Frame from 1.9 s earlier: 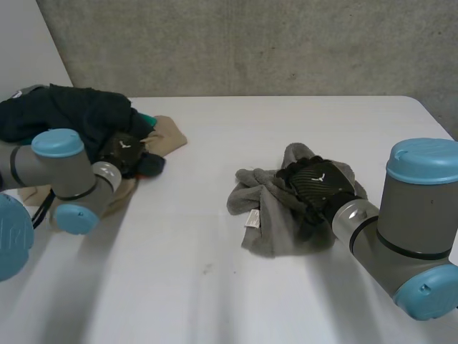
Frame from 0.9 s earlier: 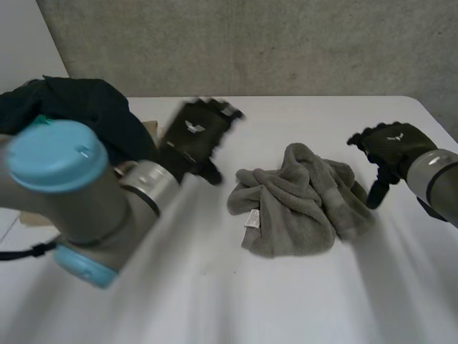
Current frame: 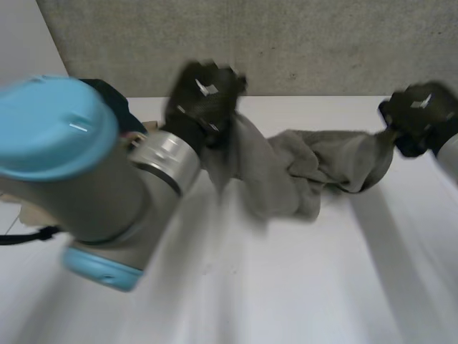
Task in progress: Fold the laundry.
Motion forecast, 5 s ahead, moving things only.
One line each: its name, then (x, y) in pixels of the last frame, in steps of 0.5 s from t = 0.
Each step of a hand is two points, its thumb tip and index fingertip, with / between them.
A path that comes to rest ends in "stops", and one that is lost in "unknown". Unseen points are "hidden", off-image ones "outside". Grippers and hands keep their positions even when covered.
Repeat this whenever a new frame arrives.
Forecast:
grey towel: (290, 163) (276, 208) (276, 190) (276, 190) (276, 190) (276, 189) (274, 182) (266, 163) (254, 108) (240, 44) (217, 94)
left robot hand: (229, 129)/(240, 107) (182, 149)/(189, 140) (173, 176)/(188, 125) (180, 186)/(196, 147) (186, 203)/(203, 172) (183, 214)/(200, 185) (188, 178)/(197, 165) (174, 135)/(182, 122) outside outside outside
right robot hand: (401, 147)/(386, 128) (383, 148)/(376, 133) (376, 166)/(370, 111) (366, 218)/(350, 164) (357, 259)/(333, 206) (356, 257)/(332, 204) (357, 245)/(336, 197) (362, 175)/(352, 152) outside outside outside

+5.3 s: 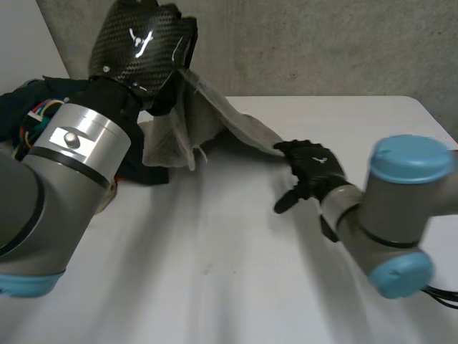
grey towel: (204, 123) (197, 165) (224, 109) (252, 54) (255, 132) (254, 178) (254, 179) (255, 181) (255, 180) (274, 195) (292, 202)
left robot hand: (172, 90)/(186, 69) (157, 47)/(170, 23) outside outside (152, 192)/(165, 166) (144, 203)/(158, 173) (135, 217)/(148, 183) (138, 214)/(147, 188) (130, 202)/(139, 183) (113, 239)/(132, 210) (131, 260)/(153, 222)
right robot hand: (278, 209)/(276, 147) (283, 183)/(281, 166) outside outside (401, 185)/(393, 171) (401, 186)/(393, 173) (400, 190)/(393, 177) (398, 197)/(390, 184) (404, 197)/(395, 183) (438, 223)/(428, 204) (453, 224)/(442, 200)

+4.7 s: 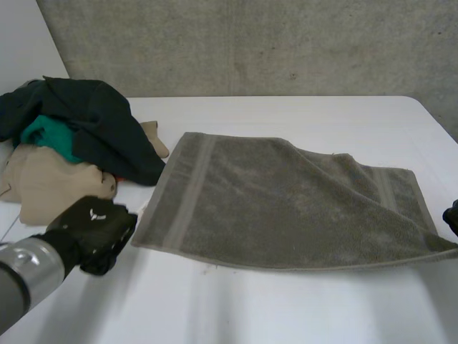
grey towel: (286, 206) (295, 199) (297, 197) (291, 216) (290, 197) (290, 196) (307, 204) (310, 209) (284, 207) (283, 208) (274, 214)
left robot hand: (106, 268)/(130, 231) (147, 254)/(168, 216) (154, 233)/(167, 210) (122, 252)/(144, 222) (157, 179)/(174, 151) (172, 179)/(191, 136) (168, 191)/(192, 134) (160, 190)/(184, 129) (167, 197)/(192, 133) (174, 198)/(200, 133) (239, 187)/(262, 115)
right robot hand: (457, 242)/(447, 219) (450, 211)/(439, 188) (448, 208)/(436, 185) (451, 236)/(440, 218) (424, 186)/(410, 160) (422, 203)/(409, 181) (437, 204)/(424, 184) (358, 191)/(345, 166) (277, 219)/(266, 194) (295, 215)/(284, 194) (303, 199)/(291, 140)

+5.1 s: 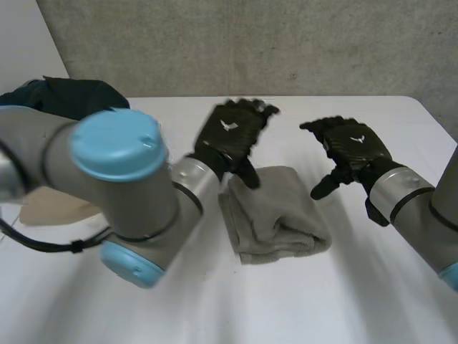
grey towel: (273, 215) (270, 216) (269, 216) (277, 207) (328, 179) (427, 145) (431, 148) stops
dark navy shorts: (84, 124) (84, 124) (84, 124) (84, 124) (84, 124) (84, 124) (84, 124) (84, 124) (125, 128) (264, 146) (283, 199)
left robot hand: (255, 185)/(278, 110) (241, 250)/(242, 192) (255, 216)/(289, 150) (265, 202)/(312, 132) (271, 195)/(320, 123) (281, 187)/(333, 110) (281, 181)/(336, 100) (77, 82)/(89, 53) (119, 103)/(125, 81) (246, 98)/(258, 75) (261, 173)/(276, 142)
right robot hand: (315, 195)/(302, 126) (306, 239)/(288, 184) (308, 254)/(293, 194) (313, 230)/(302, 184) (363, 178)/(359, 155) (455, 147)/(456, 133) outside (349, 190)/(313, 128) (362, 212)/(329, 149) (399, 183)/(378, 113) (377, 203)/(350, 142)

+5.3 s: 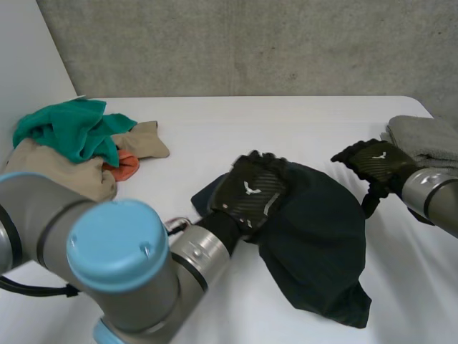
dark navy shorts: (295, 231) (281, 217) (266, 203) (255, 192) (255, 194) (250, 162) (255, 146) (254, 92) (248, 133) (254, 214) (264, 225)
left robot hand: (270, 219)/(288, 183) (242, 200)/(260, 158) (214, 181)/(232, 134) (187, 181)/(204, 126) (182, 222)/(194, 180) (162, 136)/(169, 112) (157, 69)/(164, 50) (152, 37)/(158, 20) (162, 162)/(178, 137) (180, 286)/(208, 251) (201, 227)/(225, 195)
right robot hand: (364, 215)/(333, 159) (346, 203)/(317, 145) (328, 190)/(301, 130) (320, 184)/(295, 124) (312, 189)/(292, 150) (328, 112)/(311, 82) (350, 63)/(337, 39) (361, 41)/(349, 20) (347, 142)/(330, 118) (354, 252)/(330, 226) (377, 243)/(352, 216)

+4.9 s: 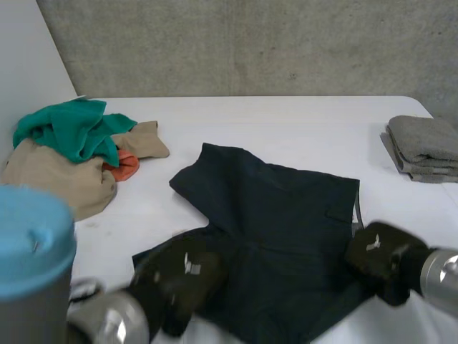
dark navy shorts: (263, 247) (268, 204) (276, 194) (279, 186) (274, 187) (269, 202) (268, 204) (267, 200) (266, 189) (320, 171) (379, 153)
left robot hand: (185, 319)/(222, 279) (213, 157)/(229, 123) (212, 150)/(233, 102) (208, 147)/(231, 86) (202, 143)/(219, 71) (220, 149)/(232, 78) (241, 200)/(261, 144) (250, 160)/(289, 95) (258, 174)/(312, 109) (268, 170)/(325, 96) (277, 165)/(337, 81)
right robot hand: (378, 290)/(351, 264) (375, 208)/(354, 184) (371, 206)/(357, 185) (330, 209)/(319, 190) (249, 208)/(233, 177) (305, 178)/(277, 121) (304, 219)/(287, 163) (299, 214)/(281, 157) (282, 202)/(271, 174) outside outside

